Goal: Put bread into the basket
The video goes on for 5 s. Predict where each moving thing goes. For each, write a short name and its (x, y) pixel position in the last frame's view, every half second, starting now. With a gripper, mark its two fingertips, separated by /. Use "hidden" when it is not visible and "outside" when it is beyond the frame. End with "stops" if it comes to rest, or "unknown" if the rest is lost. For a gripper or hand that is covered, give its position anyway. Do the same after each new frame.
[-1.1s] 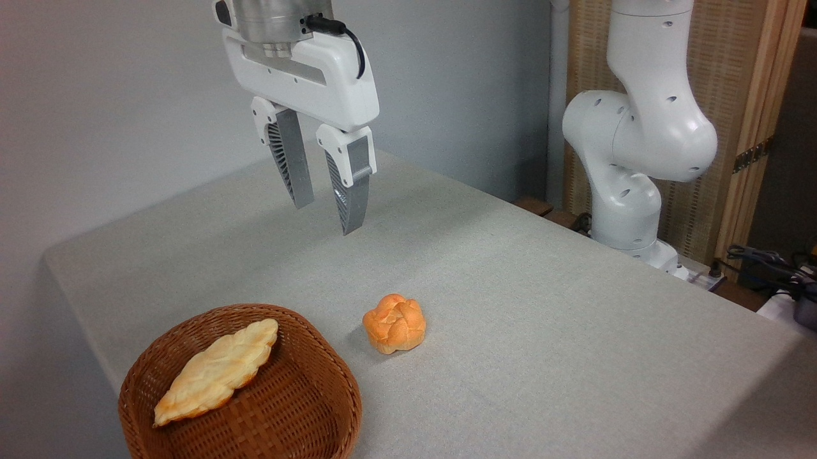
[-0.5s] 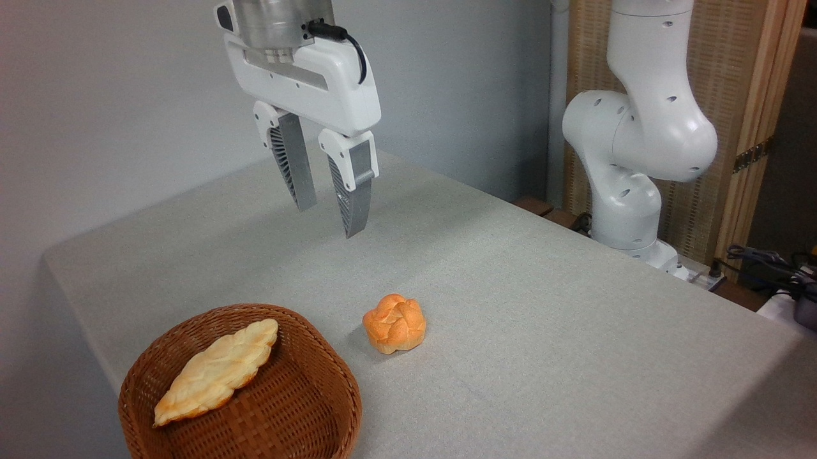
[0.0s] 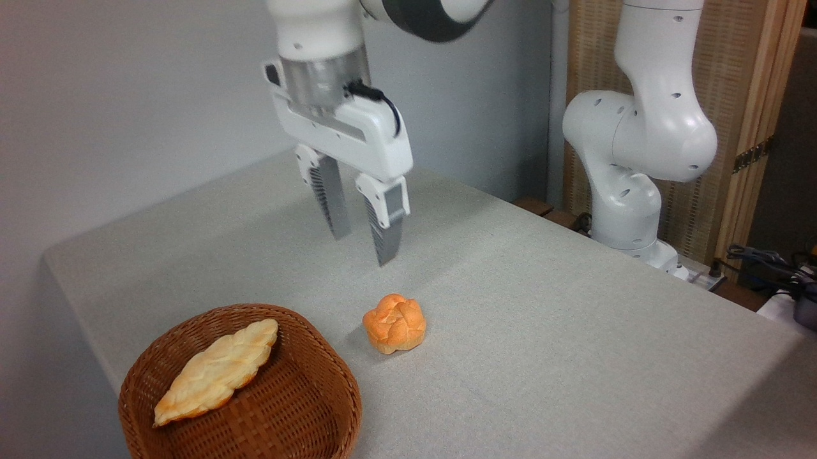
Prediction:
round orange bread roll: (394, 324) (394, 324) (393, 320) (386, 302) (379, 284) (317, 295) (254, 346) (247, 383) (245, 411) stops
white gripper with gray fingers: (342, 236)/(387, 263) (363, 278)/(402, 304) (379, 309)/(412, 333) (375, 295)/(404, 315) (370, 280)/(395, 298) (308, 293)/(330, 310) (246, 343)/(264, 361) (237, 343)/(262, 370) (262, 281)/(300, 314) (289, 229)/(332, 260) (304, 207)/(346, 236)

